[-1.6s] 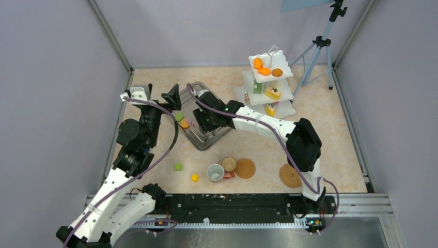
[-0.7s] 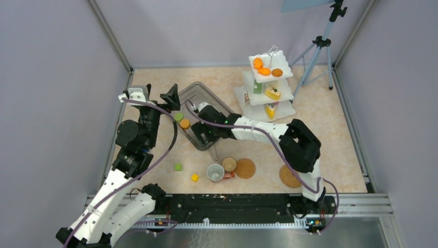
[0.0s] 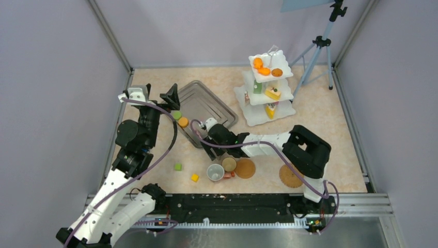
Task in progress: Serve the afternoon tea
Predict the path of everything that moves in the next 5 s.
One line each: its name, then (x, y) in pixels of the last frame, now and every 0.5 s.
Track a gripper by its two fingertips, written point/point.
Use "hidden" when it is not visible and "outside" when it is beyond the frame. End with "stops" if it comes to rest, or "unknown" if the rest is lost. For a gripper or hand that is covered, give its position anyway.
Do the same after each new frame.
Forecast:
pink-tipped metal tongs: (209, 146) (206, 143) (202, 139) (200, 135) (199, 133) (198, 132) (197, 132) (199, 132) (207, 125) (247, 110) (284, 97)
orange macaron: (183, 122) (183, 122) (183, 121) (182, 119) (181, 117) (181, 118) (182, 118) (184, 118) (192, 109) (237, 85) (279, 70)
robot's right gripper: (209, 153)/(221, 142) (215, 150)/(220, 145) (209, 140)/(213, 136) (209, 138)/(213, 134) (206, 137)/(211, 130) (200, 137)/(208, 126) (198, 134)/(205, 126) (200, 132)/(204, 127) (206, 127)/(210, 123) (239, 116)/(245, 113) (290, 102)/(299, 101)

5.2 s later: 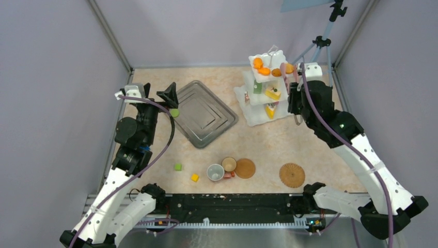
pink-tipped metal tongs: (293, 93) (290, 89) (287, 85) (288, 85) (288, 85) (281, 117) (269, 170) (266, 169) (265, 170) (260, 163) (253, 144)
orange macaron: (289, 68) (285, 66) (281, 63) (281, 64) (282, 67) stops
robot's right gripper: (291, 97)/(299, 96) (287, 90)/(294, 90) (285, 88)/(293, 87) (285, 88)/(295, 87) (285, 87)/(296, 85) (287, 84)/(298, 83) (280, 107)/(295, 107) (276, 138)/(283, 140) (274, 151)/(280, 152) (280, 148)/(281, 148) (284, 137)/(284, 137)

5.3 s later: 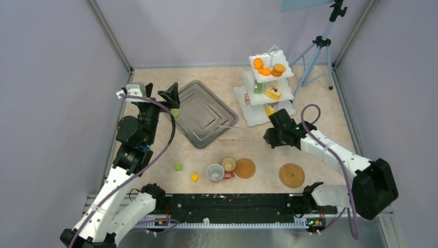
pink-tipped metal tongs: (243, 135) (227, 133) (227, 133) (227, 133) (227, 133) (227, 133) (227, 133) (228, 133) (224, 127) (214, 117) (202, 118)
robot's right gripper: (266, 137)/(266, 137) (248, 133)/(248, 140) (239, 120)/(255, 129) (240, 142)/(248, 123) (238, 144)/(242, 127) (233, 140)/(237, 126) (229, 141)/(235, 127) (229, 140)/(234, 130) (232, 135)/(236, 131) (210, 120)/(216, 118) (194, 115)/(200, 116)

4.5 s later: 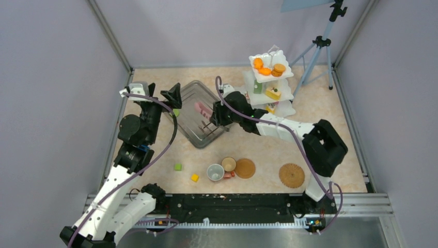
pink-tipped metal tongs: (212, 116) (201, 118) (192, 121) (190, 123) (188, 124) (188, 125) (188, 126) (188, 126) (188, 124) (188, 124) (192, 122)
robot's right gripper: (210, 120)/(216, 118) (194, 115)/(200, 116) (187, 118)/(194, 117) (184, 122)/(191, 119) (183, 124)/(190, 121) (183, 125)/(189, 122) (185, 129)/(192, 126) (185, 129)/(191, 125) (183, 127)/(190, 122) (183, 129)/(190, 124) (188, 125)/(194, 124)

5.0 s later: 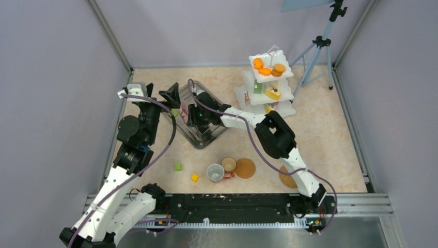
pink-tipped metal tongs: (192, 122) (188, 122) (183, 121) (173, 119) (176, 123) (185, 126) (199, 125) (204, 123) stops
green macaron: (174, 112) (174, 112) (174, 112) hidden (174, 112) (183, 110) (193, 106) stops
robot's right gripper: (187, 125)/(193, 124) (188, 129)/(193, 128) (183, 127)/(187, 126) (170, 123)/(174, 122) (173, 129)/(176, 130) (182, 129)/(185, 130) (198, 129)/(202, 128) (207, 127)/(212, 124) (205, 128)/(215, 121) (205, 129)/(214, 122) (210, 131)/(215, 127)

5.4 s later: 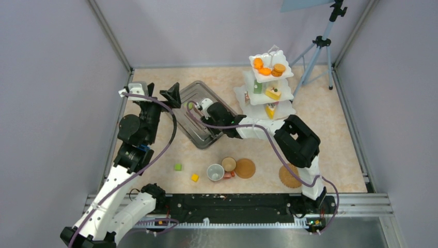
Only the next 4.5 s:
pink-tipped metal tongs: (204, 121) (201, 120) (198, 120) (194, 121) (193, 120) (191, 119) (192, 120) (216, 111) (246, 100) (274, 91)
green macaron: (191, 105) (187, 105) hidden hidden hidden hidden (181, 108) (207, 96) (239, 81) (270, 68)
robot's left gripper: (153, 83)/(177, 83) (153, 83)/(177, 83) (153, 83)/(177, 83) (153, 83)/(177, 83) (153, 83)/(177, 83) (153, 83)/(177, 83) (153, 83)/(177, 83) (151, 83)/(175, 83) (141, 85)/(165, 82) (143, 84)/(167, 82)
robot's right gripper: (208, 129)/(212, 125) (203, 125)/(207, 122) (199, 125)/(203, 122) (194, 124)/(199, 118) (189, 121)/(195, 115) (186, 120)/(192, 113) (189, 120)/(193, 115) (189, 110)/(194, 106) (222, 99)/(229, 97) (271, 93)/(279, 92)

